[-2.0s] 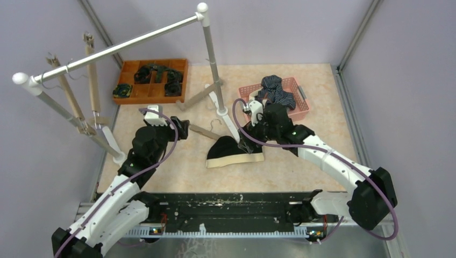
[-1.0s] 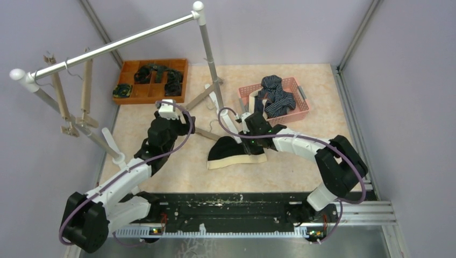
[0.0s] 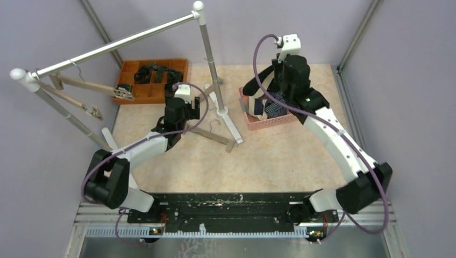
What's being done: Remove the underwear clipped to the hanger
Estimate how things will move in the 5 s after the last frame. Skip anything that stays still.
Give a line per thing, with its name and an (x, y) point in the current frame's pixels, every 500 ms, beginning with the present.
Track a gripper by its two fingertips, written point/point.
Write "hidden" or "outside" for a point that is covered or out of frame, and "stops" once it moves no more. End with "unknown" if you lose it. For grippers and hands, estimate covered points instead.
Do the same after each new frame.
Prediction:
black underwear with cream waistband: (262, 81) (264, 96) (265, 102) stops
wooden clip hanger: (71, 100) (66, 95) (63, 96) (74, 89) (73, 92) (72, 95) (71, 96) (72, 96) (74, 95) (64, 100) (61, 102)
wooden clip hanger: (90, 86) (88, 86) (90, 86) (99, 82) (96, 83) (93, 85) (91, 86) (92, 87) (94, 86) (83, 92) (79, 94)
white and silver clothes rack: (127, 88) (127, 88) (127, 88) (131, 86) (131, 86) (131, 86) (133, 85) (135, 85) (136, 86) (130, 88) (128, 88)
robot's left gripper: (177, 104)/(196, 105) (173, 97)/(191, 99) (177, 98)/(195, 102) (181, 95)/(197, 100) (177, 110)/(193, 116) (182, 101)/(196, 107) (186, 99)/(198, 104) (192, 96)/(202, 100) (196, 99)/(201, 101) (195, 109)/(200, 110) (198, 107)/(203, 106)
robot's right gripper: (280, 64)/(281, 64) (277, 78)/(277, 78) (263, 100)/(275, 99) (276, 73)/(293, 72) (275, 74)/(292, 73) (272, 74)/(290, 73) (269, 75)/(286, 73) (269, 75)/(287, 72) (271, 74)/(290, 70) (271, 79)/(290, 75) (269, 85)/(289, 79)

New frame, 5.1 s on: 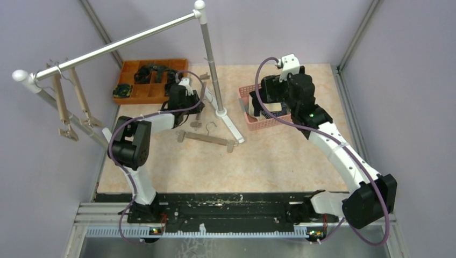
wooden clip hanger: (201, 99) (192, 90) (180, 64) (177, 41) (176, 35) (173, 34) (168, 32) (165, 29) (162, 25) (159, 22) (160, 20)
wooden clip hanger: (61, 102) (62, 102) (63, 101) (65, 100) (68, 100) (68, 102) (69, 103) (70, 102) stops
robot's left gripper: (199, 105)/(203, 105) (194, 98)/(197, 97) (185, 78)/(186, 77) (177, 36)/(179, 35) (180, 40)/(182, 39) (177, 39)/(180, 39) (169, 36)/(173, 37) (169, 33)/(173, 35) (164, 20)/(168, 21) (160, 22)/(163, 22) (163, 18)/(163, 16)
robot's right gripper: (269, 85)/(289, 79) (268, 87)/(289, 80) (268, 88)/(288, 81) (268, 91)/(288, 84) (266, 91)/(286, 84) (262, 96)/(281, 88) (260, 97)/(279, 89) (258, 101)/(277, 93) (255, 104)/(273, 95) (250, 109)/(267, 99) (248, 115)/(264, 103)

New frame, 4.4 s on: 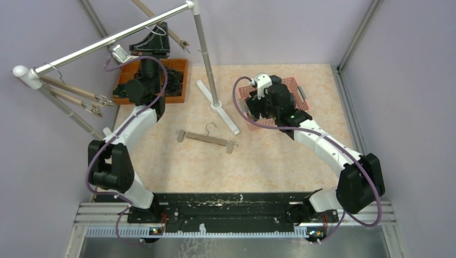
wooden clip hanger: (207, 138) (207, 138) (207, 138) (207, 138) (207, 138) (207, 138) (207, 138) (207, 138) (213, 141) (231, 147) (249, 154)
wooden clip hanger: (159, 22) (160, 21) (160, 19) (158, 46) (146, 55) (149, 54) stops
robot's left gripper: (161, 22)/(164, 22) (162, 18)/(163, 16) (162, 18)/(160, 16) (167, 29)/(163, 23) (166, 51)/(167, 48) (175, 92)/(186, 89) (181, 133)/(197, 128) (168, 136)/(185, 128) (178, 131)/(194, 126) (192, 143)/(206, 139) (216, 170)/(224, 174)
robot's right gripper: (251, 109)/(268, 98) (248, 114)/(264, 103) (244, 116)/(260, 104) (241, 120)/(256, 107) (241, 120)/(255, 107) (238, 118)/(252, 104) (231, 131)/(241, 117) (234, 128)/(246, 114) (240, 124)/(253, 111) (244, 120)/(259, 108) (244, 120)/(260, 108)

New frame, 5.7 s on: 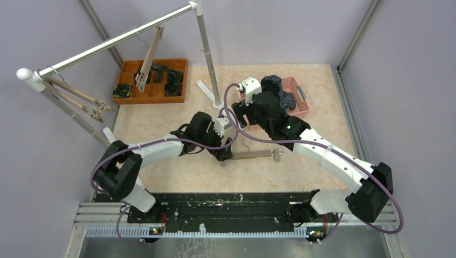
wooden clip hanger: (249, 154) (249, 154) (249, 154) (249, 154) (251, 155) (253, 158) (255, 160) (255, 161) (255, 162) (257, 163) (267, 170)
robot's left gripper: (222, 145)/(232, 156) (229, 146)/(239, 158) (234, 149)/(243, 161) (238, 147)/(246, 158) (241, 146)/(250, 155) (237, 159)/(247, 168) (251, 161)/(251, 161) (245, 161)/(251, 165) (239, 163)/(247, 170) (244, 164)/(252, 171) (261, 170)/(264, 174)
robot's right gripper: (238, 113)/(255, 103) (246, 108)/(266, 99) (249, 107)/(270, 98) (253, 100)/(276, 92) (263, 86)/(291, 80) (265, 86)/(292, 80) (272, 84)/(301, 78) (269, 90)/(296, 84) (273, 108)/(299, 103) (277, 106)/(304, 101) (282, 101)/(311, 96)

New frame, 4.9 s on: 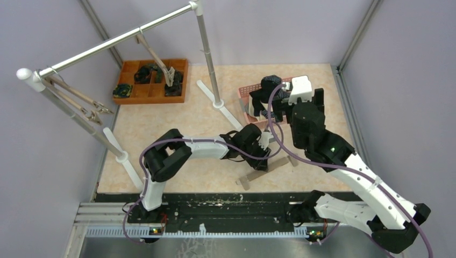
wooden clip hanger: (266, 170) (269, 172) (272, 173) (273, 174) (273, 174) (273, 174) (273, 174) (273, 174) (265, 164) (261, 152) (266, 145)
robot's left gripper: (261, 170)/(264, 174) (256, 169)/(256, 169) (226, 156)/(234, 161) (210, 124)/(219, 127) (197, 125)/(203, 126) (193, 127)/(200, 129) (192, 128)/(199, 129) (194, 125)/(200, 126) (190, 123)/(196, 125) (184, 123)/(191, 125) (185, 124)/(191, 126)
robot's right gripper: (282, 102)/(310, 97) (282, 101)/(310, 96) (276, 137)/(297, 131) (263, 156)/(273, 153) (265, 171)/(269, 170) (269, 171)/(273, 170) (266, 166)/(279, 164) (268, 177)/(281, 177) (258, 173)/(272, 174) (258, 148)/(271, 152) (269, 138)/(282, 143)

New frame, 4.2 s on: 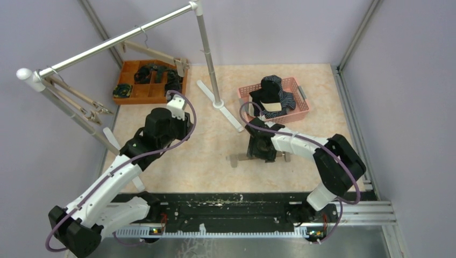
wooden clip hanger: (259, 155) (263, 149) (268, 142) (272, 136) (272, 138) (272, 141) (274, 148) (277, 156) (268, 156) (259, 161) (254, 165)
robot's left gripper: (186, 123)/(193, 125) (184, 124)/(191, 126) (185, 123)/(191, 125) (185, 119)/(191, 121) (182, 118)/(188, 120) (184, 117)/(190, 119) (184, 116)/(189, 118) (184, 116)/(190, 117) (183, 114)/(189, 116) (181, 120)/(187, 121) (180, 119)/(186, 121)
robot's right gripper: (252, 158)/(266, 161) (266, 142)/(280, 148) (269, 128)/(282, 135) (266, 130)/(278, 135) (260, 134)/(272, 139) (259, 139)/(272, 142) (270, 158)/(284, 161) (277, 162)/(278, 162) (268, 161)/(270, 161) (255, 140)/(258, 140) (253, 168)/(263, 167)

